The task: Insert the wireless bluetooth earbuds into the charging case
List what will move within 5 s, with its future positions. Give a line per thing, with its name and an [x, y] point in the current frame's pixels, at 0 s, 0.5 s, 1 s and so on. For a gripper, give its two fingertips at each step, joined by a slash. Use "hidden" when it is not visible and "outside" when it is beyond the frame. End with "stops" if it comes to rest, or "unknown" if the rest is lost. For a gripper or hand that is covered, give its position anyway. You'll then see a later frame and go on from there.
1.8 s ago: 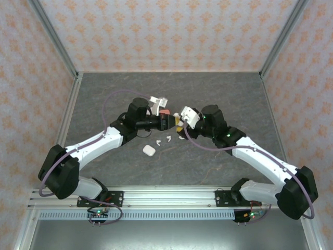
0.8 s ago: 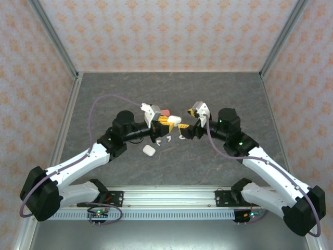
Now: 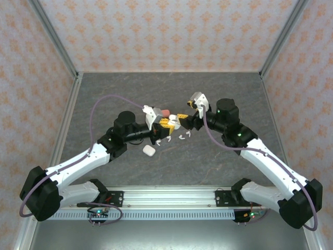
white charging case: [174, 122] [171, 124] [159, 129] [155, 130] [151, 131] [147, 132] [148, 132] [148, 132] [151, 131] [157, 129] [162, 129]
white earbud: [158, 142] [158, 142] [158, 142] [158, 142] [158, 142] [158, 142] hidden hidden hidden [170, 122] [168, 121]
robot's left gripper: [172, 124]/[174, 126] [169, 125]/[170, 128] [157, 131]/[159, 133] [145, 134]/[147, 136] [144, 134]/[146, 137] [146, 134]/[148, 137] [147, 134]/[149, 137] [147, 134]/[149, 137] [149, 133]/[151, 135] [156, 132]/[158, 134] [161, 131]/[163, 133]
robot's right gripper: [178, 115]/[188, 104] [184, 114]/[195, 105] [181, 121]/[191, 117] [162, 134]/[169, 132] [154, 139]/[160, 136] [154, 141]/[159, 138] [156, 143]/[160, 141] [158, 143]/[160, 142] [165, 132]/[168, 130] [175, 118]/[178, 116] [168, 122]/[170, 120]

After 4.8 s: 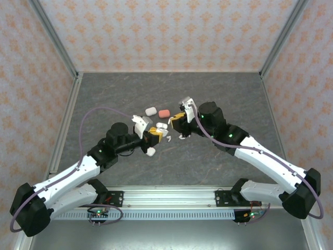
white charging case: [162, 130] [162, 129] [162, 128] [161, 128] [160, 127] [160, 126] [157, 128] [154, 129] stops
white earbud: [170, 120] [165, 123] [161, 125] [159, 125] [158, 126] [158, 127] hidden hidden hidden hidden hidden
robot's left gripper: [160, 132]/[162, 134] [162, 131]/[164, 133] [162, 130]/[164, 132] [160, 131]/[162, 133] [159, 130]/[161, 132] [158, 128]/[160, 131] [155, 131]/[157, 134] [152, 132]/[153, 134] stops
robot's right gripper: [172, 120]/[174, 118] [165, 123]/[167, 121] [163, 126]/[165, 123] [159, 128]/[161, 125] [154, 129]/[158, 123] [164, 118]/[175, 109] [175, 119]/[191, 114] [169, 135]/[177, 133] [165, 137]/[172, 134] [166, 138]/[170, 136] [169, 137]/[171, 136]

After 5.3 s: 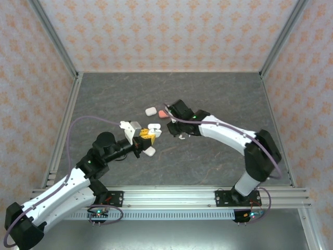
white charging case: [155, 130] [160, 131] [164, 130] [164, 129] stops
robot's left gripper: [153, 133]/[155, 135] [158, 134]/[160, 136] [162, 132]/[163, 135] [162, 131]/[164, 133] stops
robot's right gripper: [172, 128]/[174, 127] [179, 117]/[181, 114] [174, 120]/[176, 117] [171, 123]/[173, 120] [170, 124]/[171, 121] [168, 127]/[170, 124] [167, 129]/[169, 123] [166, 127]/[169, 119] [166, 124]/[173, 111] [170, 123]/[181, 111] [165, 130]/[171, 118]

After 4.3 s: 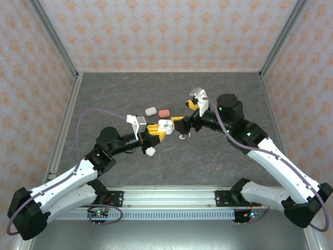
white charging case: [165, 127] [166, 127] [166, 127] [166, 130] [166, 129] [164, 126] [161, 124] hidden [153, 128] stops
robot's left gripper: [164, 129]/[165, 132] [164, 129]/[165, 132] [164, 130]/[166, 133] [165, 130]/[166, 133] [164, 129]/[166, 131] [167, 126]/[169, 127] [155, 126]/[157, 126] [152, 126]/[155, 126] [145, 126]/[153, 126] [125, 119]/[139, 117] [110, 125]/[124, 120]
robot's right gripper: [172, 119]/[185, 104] [165, 128]/[173, 116] [165, 133]/[169, 124] [170, 134]/[173, 124] [172, 127]/[180, 117] [175, 121]/[188, 113] [181, 119]/[195, 115] [181, 118]/[196, 115] [178, 122]/[193, 120] [162, 141]/[177, 136] [147, 150]/[160, 143]

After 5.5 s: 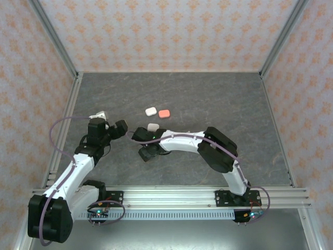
white charging case: hidden hidden hidden hidden hidden hidden hidden [173, 124] [174, 124] [171, 125] [162, 129]
robot's left gripper: [108, 129]/[123, 123] [111, 130]/[125, 125] [133, 120]/[142, 120] [153, 125]/[158, 127] [158, 126]/[159, 127] [165, 124]/[166, 126] [171, 124]/[173, 127] [172, 124]/[173, 127] [173, 126]/[175, 128] [169, 127]/[171, 129] [160, 131]/[161, 134]
robot's right gripper: [146, 155]/[156, 148] [150, 153]/[156, 148] [157, 134]/[163, 128] [158, 129]/[163, 122] [158, 130]/[164, 120] [167, 131]/[181, 116] [178, 124]/[191, 113] [178, 123]/[192, 113] [179, 117]/[192, 107] [185, 116]/[201, 109] [181, 125]/[193, 122]

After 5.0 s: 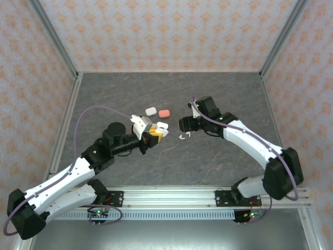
robot's right gripper: [182, 125]/[193, 122] [176, 135]/[186, 132] [176, 139]/[185, 136] [176, 141]/[185, 139] [174, 144]/[182, 141] [173, 142]/[181, 139] [173, 134]/[180, 131] [173, 137]/[179, 134] [176, 139]/[182, 137] [180, 142]/[185, 139] [181, 142]/[185, 140]

